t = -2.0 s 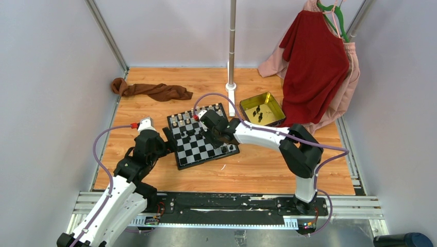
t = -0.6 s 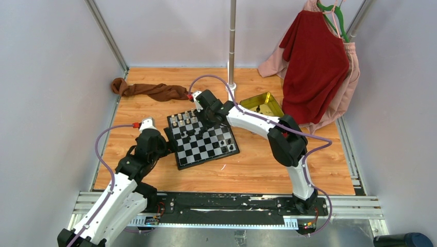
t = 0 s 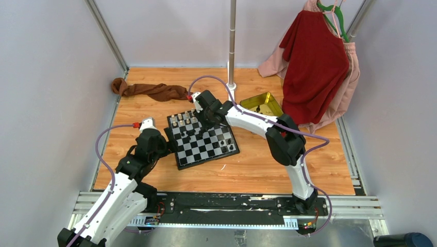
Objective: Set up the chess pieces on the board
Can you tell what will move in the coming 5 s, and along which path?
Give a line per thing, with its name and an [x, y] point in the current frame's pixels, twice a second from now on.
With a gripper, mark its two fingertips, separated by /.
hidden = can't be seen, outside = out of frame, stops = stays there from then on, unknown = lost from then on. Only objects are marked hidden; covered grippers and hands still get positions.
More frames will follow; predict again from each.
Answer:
robot's right gripper: [203, 127]/[206, 125] [203, 127]/[206, 124] [203, 128]/[206, 125] [204, 127]/[205, 126] [204, 127]/[205, 126] [205, 126]/[206, 125] [210, 127]/[211, 126] [221, 131]/[222, 130] [218, 146]/[219, 144] [215, 150]/[216, 149] [216, 153]/[217, 152]

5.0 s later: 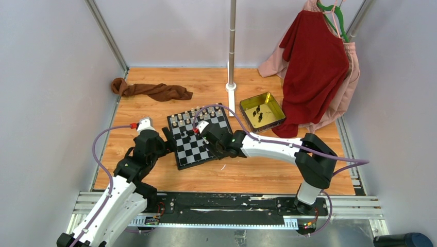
robot's right gripper: [216, 153]/[217, 152] [217, 152]/[218, 150] [218, 151]/[219, 150] [217, 151]/[218, 150] [216, 152]/[218, 149] [216, 153]/[220, 150] [215, 148]/[219, 144] [209, 137]/[213, 133] [208, 130]/[212, 127] [200, 129]/[203, 126] [198, 131]/[201, 128]

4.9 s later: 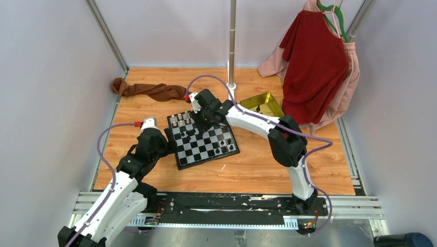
black chess piece: [201, 133] [201, 133] [201, 133] [201, 133] [201, 133] [201, 134] [203, 141] [204, 149] [204, 153] stops
robot's right gripper: [198, 130]/[202, 127] [197, 132]/[201, 129] [198, 134]/[200, 132] [198, 134]/[199, 133] [198, 134]/[199, 133] [198, 133]/[199, 132] [201, 143]/[202, 141] [202, 151]/[203, 150] stops

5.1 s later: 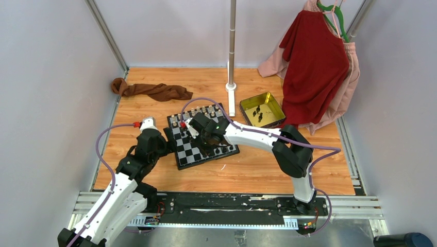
black chess pawn: hidden hidden hidden hidden [205, 130] [205, 130] [205, 130] [205, 130] [205, 130] [207, 138] [208, 144]
robot's right gripper: [202, 154]/[204, 153] [201, 156]/[204, 152] [201, 156]/[205, 151] [193, 142]/[199, 135] [199, 133]/[207, 126] [199, 132]/[204, 128] [201, 133]/[203, 130] [201, 131]/[202, 131] [202, 131]/[202, 131] [204, 135]/[205, 134] [207, 147]/[208, 146]

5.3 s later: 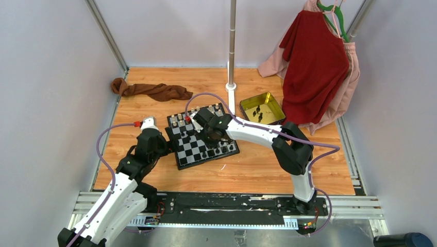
robot's right gripper: [208, 147]/[208, 146] [207, 146]/[208, 146] [207, 147]/[208, 147] [207, 147]/[208, 146] [206, 148]/[209, 145] [204, 145]/[207, 141] [197, 136]/[200, 133] [195, 133]/[199, 129] [193, 131]/[196, 127] [192, 130]/[193, 129] [193, 130]/[193, 130]

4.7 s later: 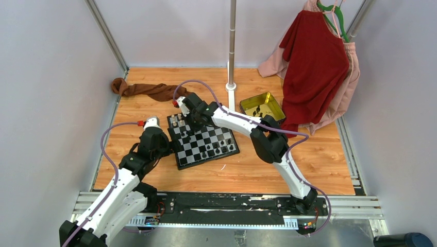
black chess pawn: [193, 132] [197, 136] [200, 141] [202, 145] [202, 148] stops
robot's right gripper: [192, 130]/[192, 129] [196, 131]/[196, 131] [200, 138]/[200, 138] [201, 144]/[201, 144] [200, 145]/[200, 145] [200, 146]/[200, 146] [200, 147]/[200, 147] [199, 149]/[201, 146] [198, 147]/[201, 144] [199, 141]/[202, 137] [204, 132]/[207, 129]

